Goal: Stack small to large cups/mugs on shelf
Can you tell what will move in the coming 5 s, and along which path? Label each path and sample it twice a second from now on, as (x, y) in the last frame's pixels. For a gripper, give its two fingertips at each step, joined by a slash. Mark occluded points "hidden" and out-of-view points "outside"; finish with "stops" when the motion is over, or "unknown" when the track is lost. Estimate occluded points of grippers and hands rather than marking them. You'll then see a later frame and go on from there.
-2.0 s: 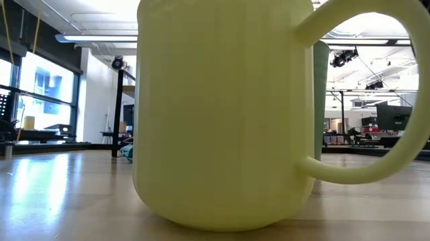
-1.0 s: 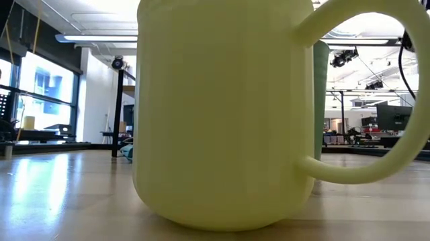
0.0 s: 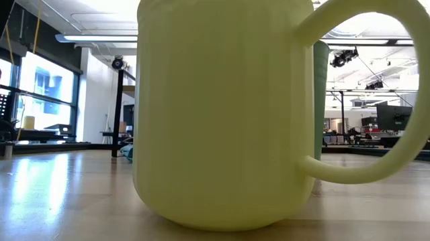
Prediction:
green cup: (274, 112) (274, 112) (272, 110) (270, 107) (267, 104) hidden hidden hidden hidden hidden hidden
right gripper: outside outside outside outside outside outside outside (398, 33)/(394, 19) (397, 40)/(392, 21) (384, 48)/(379, 24) (374, 52)/(370, 28)

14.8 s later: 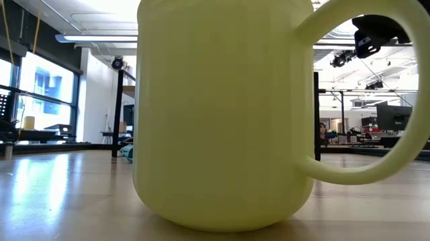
pale yellow mug: (232, 107) (232, 107) (232, 107) (232, 107) (232, 107) (232, 107) (232, 107) (232, 107) (232, 107) (239, 108) (241, 108)
left gripper: outside outside outside outside outside (157, 54)/(193, 47) (153, 70)/(188, 64) (155, 71)/(190, 65) (157, 72)/(191, 67) (166, 72)/(197, 68) (163, 74)/(191, 70)
right gripper: (360, 58)/(356, 35) (358, 62)/(351, 40) (356, 67)/(346, 46) (353, 77)/(342, 54) (350, 86)/(337, 62) (348, 92)/(334, 67) (349, 94)/(335, 70) (349, 95)/(335, 71) (349, 95)/(335, 71) stops

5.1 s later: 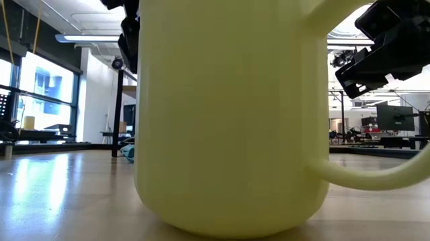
pale yellow mug: (241, 108) (228, 107) (228, 107) (181, 104) (181, 94) (166, 94) (150, 80) (126, 84) (116, 72) (121, 23) (132, 18)
left gripper: (161, 75)/(189, 71) (153, 80)/(173, 76) (149, 82)/(165, 78) (140, 67)/(150, 66) (142, 57)/(153, 56) (133, 55)/(144, 54) (126, 42)/(137, 42) (121, 46)/(132, 47) (113, 32)/(124, 33) outside outside

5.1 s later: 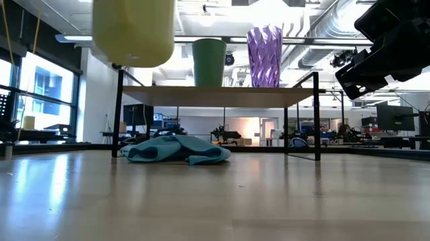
pale yellow mug: (134, 17) (145, 23) (148, 29) (150, 34) (152, 40) (155, 49) (162, 54) (168, 58) (167, 63) (167, 68) (167, 71)
left gripper: outside outside outside outside (144, 28)/(151, 27) (148, 39)/(155, 38) (155, 45)/(163, 44) (162, 49)/(169, 48) (162, 54)/(169, 53) (162, 60)/(169, 59) (162, 63)/(169, 62)
right gripper: (352, 100)/(336, 74) (353, 101)/(337, 76) (354, 102)/(338, 78) (355, 103)/(338, 79) stops

